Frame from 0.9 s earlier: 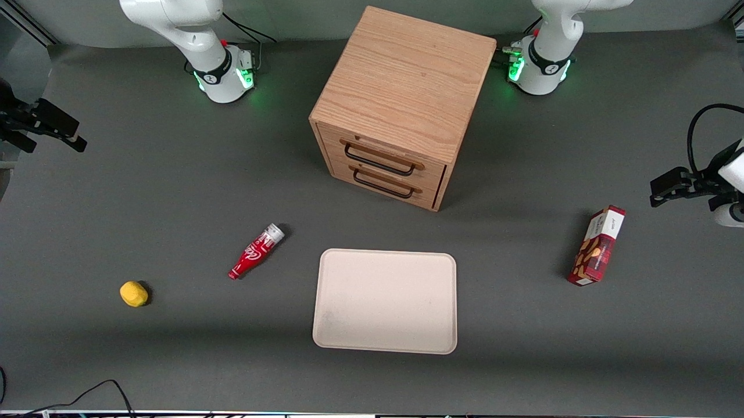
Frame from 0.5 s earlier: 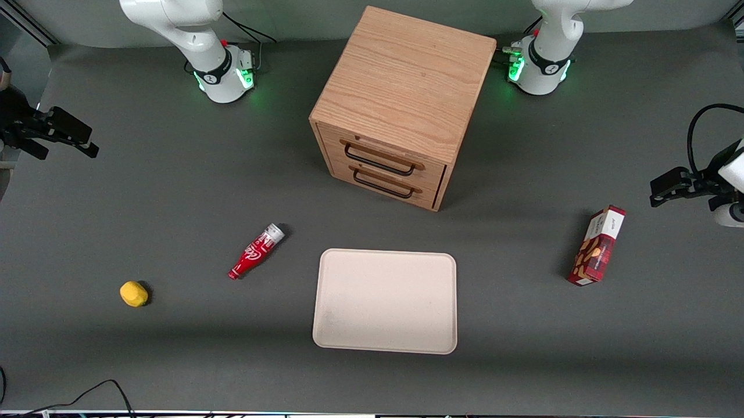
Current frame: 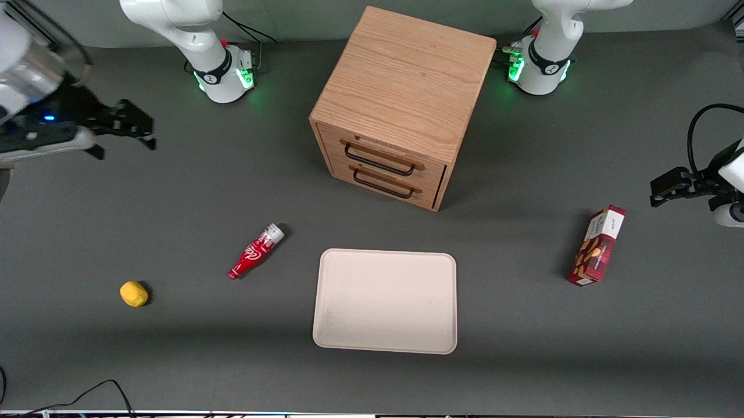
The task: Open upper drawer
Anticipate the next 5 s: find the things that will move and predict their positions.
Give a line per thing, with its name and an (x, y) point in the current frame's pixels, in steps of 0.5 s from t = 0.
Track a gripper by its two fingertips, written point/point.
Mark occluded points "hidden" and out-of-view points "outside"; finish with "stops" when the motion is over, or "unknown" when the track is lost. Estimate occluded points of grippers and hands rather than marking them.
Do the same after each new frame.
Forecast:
upper wooden drawer with black handle: (395, 117) (395, 117) (395, 117) (395, 117) (395, 117) (395, 117) (395, 117) (394, 120) (390, 133) (383, 150) (374, 168)
gripper: (105, 155)/(153, 147) (195, 157)/(238, 139) (275, 174)/(310, 150) (320, 185)/(351, 159) (344, 184)/(372, 157) (347, 184)/(374, 158) (352, 188)/(379, 161) (352, 194)/(379, 167) (347, 206)/(373, 179) (330, 228)/(356, 200) (319, 248)/(345, 220)

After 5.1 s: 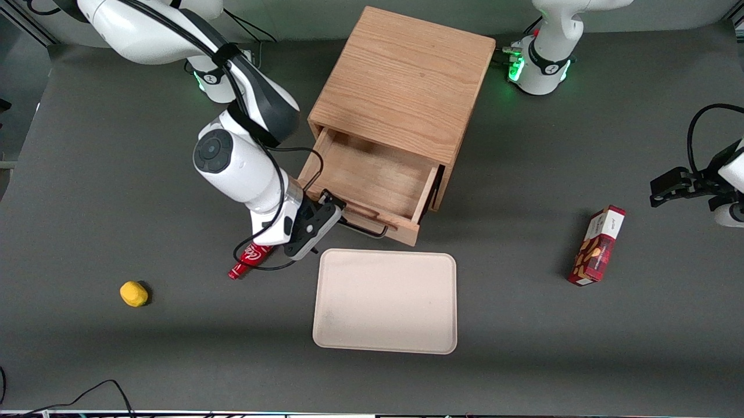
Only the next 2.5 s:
upper wooden drawer with black handle: (373, 170) (362, 188) (355, 202) stops
gripper: (317, 251)/(344, 222) (300, 272)/(327, 243) (283, 284)/(311, 254) (275, 260)/(309, 236) (140, 221)/(188, 204) (18, 171)/(70, 166)

